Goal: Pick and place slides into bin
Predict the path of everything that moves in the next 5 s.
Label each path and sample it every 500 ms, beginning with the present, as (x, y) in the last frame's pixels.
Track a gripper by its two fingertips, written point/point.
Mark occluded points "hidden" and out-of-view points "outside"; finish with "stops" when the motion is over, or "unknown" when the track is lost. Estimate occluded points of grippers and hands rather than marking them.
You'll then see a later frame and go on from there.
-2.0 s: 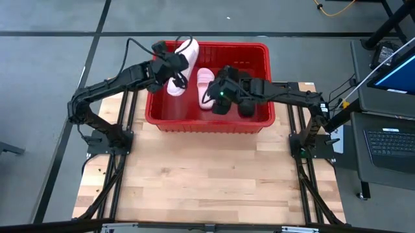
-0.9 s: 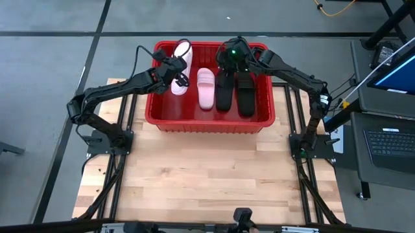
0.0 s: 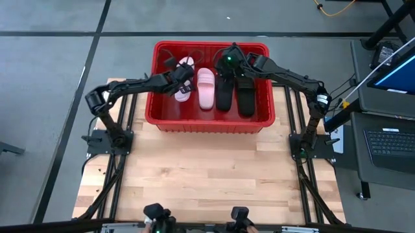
robot's left gripper: (181, 69)/(181, 70) (182, 75)/(182, 75) (183, 75)/(183, 75) (183, 74)/(183, 74) (185, 76)/(185, 77) (187, 78)/(187, 78) (188, 77)/(189, 79) (189, 76)/(191, 80) (190, 74)/(192, 78) (186, 62)/(189, 65) (182, 68)/(182, 69)
robot's right gripper: (218, 71)/(219, 70) (217, 69)/(217, 68) (217, 69)/(217, 69) (218, 71)/(219, 70) (218, 71)/(218, 70) (218, 71)/(218, 70) (218, 71)/(218, 70) (218, 71)/(218, 70) (217, 72)/(217, 72) (215, 74)/(215, 73) (209, 76)/(209, 76)

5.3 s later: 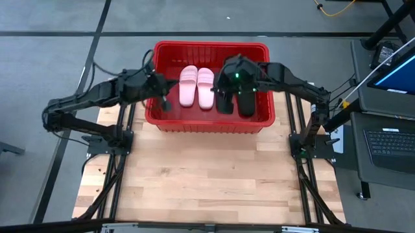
robot's left gripper: (180, 80)/(180, 80) (172, 107)/(172, 107) (165, 118)/(165, 118) (158, 126)/(158, 126) (158, 129)/(158, 129) (161, 129)/(161, 129) (160, 122)/(160, 122) (158, 115)/(158, 115) stops
robot's right gripper: (211, 90)/(211, 89) (203, 125)/(203, 125) (203, 150)/(203, 150) (193, 153)/(193, 153) (188, 151)/(188, 151) (188, 151)/(188, 151) (186, 142)/(186, 141) (184, 135)/(184, 135) (201, 131)/(202, 131) (230, 134)/(230, 134) (255, 145)/(255, 144)

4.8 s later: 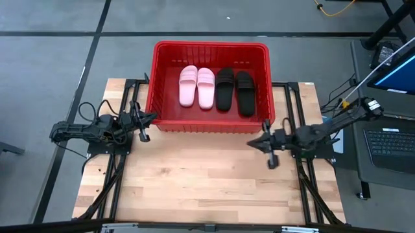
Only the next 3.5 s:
robot's right gripper: (246, 143)/(246, 143) (258, 137)/(258, 137) (269, 137)/(269, 136) (270, 147)/(270, 146) (268, 144)/(268, 144) stops

